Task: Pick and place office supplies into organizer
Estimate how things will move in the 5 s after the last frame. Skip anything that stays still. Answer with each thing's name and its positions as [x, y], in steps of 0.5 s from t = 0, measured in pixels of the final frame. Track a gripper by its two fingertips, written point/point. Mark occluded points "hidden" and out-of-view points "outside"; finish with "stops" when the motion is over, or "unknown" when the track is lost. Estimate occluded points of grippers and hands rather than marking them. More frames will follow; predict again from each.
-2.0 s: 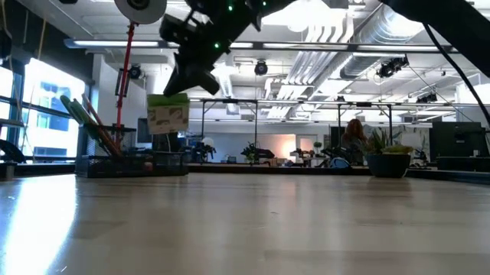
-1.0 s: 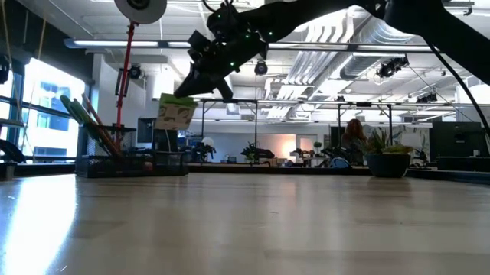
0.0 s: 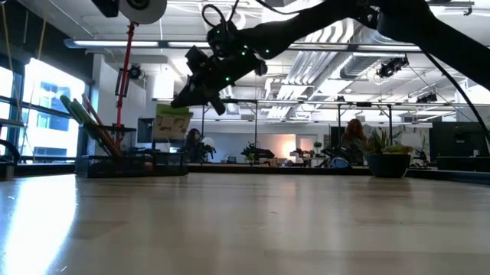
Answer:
green sticky note pad: [172, 123] [168, 125] [165, 130] [163, 137] [164, 164] [164, 169] stops
robot's left gripper: outside outside outside outside outside outside outside outside [146, 11]/[144, 4] [160, 51]/[161, 51] [168, 90]/[169, 90]
robot's right gripper: [172, 106]/[172, 106] [167, 111]/[167, 111] [165, 113]/[165, 113] [162, 121]/[162, 121] [161, 124]/[160, 123] [164, 131]/[163, 125] [161, 133]/[160, 127] [168, 148]/[166, 143] [202, 103]/[201, 103] [252, 120]/[252, 120] [276, 113]/[277, 111]

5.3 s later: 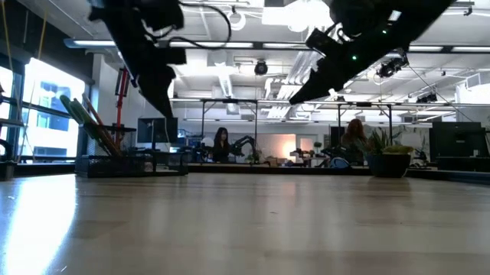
robot's left gripper: [169, 114]/[171, 116] [164, 139]/[165, 142] [163, 156]/[163, 159] [164, 163]/[165, 166] [162, 166]/[163, 170] [163, 168]/[164, 169] [160, 156]/[160, 156] [169, 143]/[169, 143] [166, 157]/[168, 159] [160, 160]/[162, 163] [156, 168]/[158, 171]
robot's right gripper: [289, 103]/[290, 102] [291, 98]/[291, 96] stops

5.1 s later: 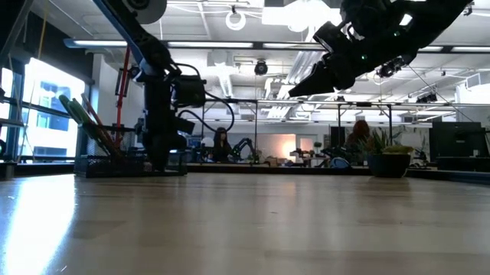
robot's left gripper: [154, 168]/[157, 171] [152, 167]/[155, 170] [152, 157]/[155, 159] [150, 168]/[152, 171] [155, 171]/[157, 174] [156, 174]/[156, 175] [158, 155]/[158, 155] [150, 154]/[150, 154] [141, 164]/[143, 167] [141, 168]/[142, 170] [140, 177]/[140, 180]

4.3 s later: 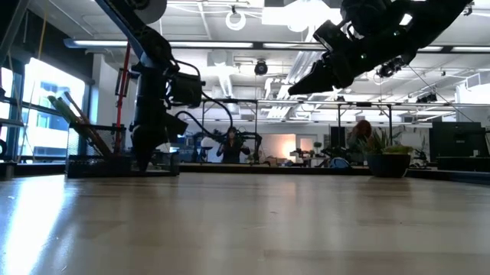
green sticky note pad: [155, 169] [157, 168] [160, 162] [166, 154] [170, 148] [171, 150] [167, 158] stops
black mesh desk organizer: [122, 157] [123, 157] [126, 157] [130, 157] [134, 157] [137, 157] [136, 157] stops
robot's left gripper: [140, 165]/[141, 169] [140, 175]/[141, 178] [143, 176]/[143, 176] [153, 150]/[153, 151] [160, 136]/[160, 136] [162, 138]/[162, 138] [154, 157]/[156, 154] [156, 155]/[159, 152] [153, 153]/[154, 153] [156, 145]/[156, 144] [155, 153]/[156, 151]
robot's right gripper: [288, 93]/[288, 92] [288, 94]/[288, 93] [288, 94]/[288, 93] [289, 95]/[288, 94] [289, 96]/[289, 95] [290, 97]/[289, 96] [289, 96]/[289, 95] [290, 97]/[289, 96] [289, 99]/[289, 98] [278, 118]/[278, 117] [278, 118]/[277, 116]

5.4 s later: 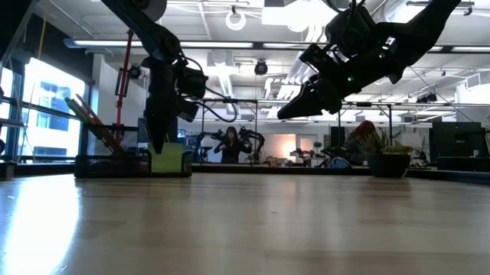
green sticky note pad: [165, 159] [165, 160] [165, 160] [165, 162] [165, 168] [165, 169] [165, 169] [167, 169] [165, 169] [162, 169] [160, 169]
robot's left gripper: [156, 154]/[156, 152] [155, 149]/[153, 151] [165, 138]/[165, 140] [164, 143]/[164, 146] [162, 148]/[162, 150] [175, 141]/[175, 142] [161, 155]/[159, 155] [149, 158]/[149, 160] [148, 154]/[147, 157] [140, 154]/[138, 157] [146, 146]/[145, 148]

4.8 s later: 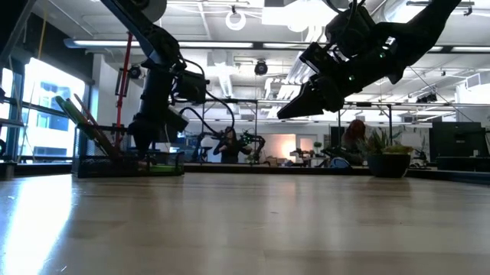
robot's left gripper: [140, 153]/[139, 156] [167, 136]/[167, 136] [207, 104]/[206, 103] [167, 70]/[167, 70] [130, 44]/[130, 44] [109, 54]/[109, 54] [120, 56]/[120, 56] [120, 58]/[120, 58] [120, 63]/[120, 63] stops
robot's right gripper: [278, 117]/[277, 116] [277, 116]/[276, 115] [278, 117]/[278, 118] [286, 73]/[287, 75] [326, 69]/[326, 69] [365, 66]/[365, 66] [375, 60]/[375, 60] [375, 60]/[375, 61] [374, 73]/[374, 73] [380, 64]/[380, 64] [381, 70]/[381, 70]

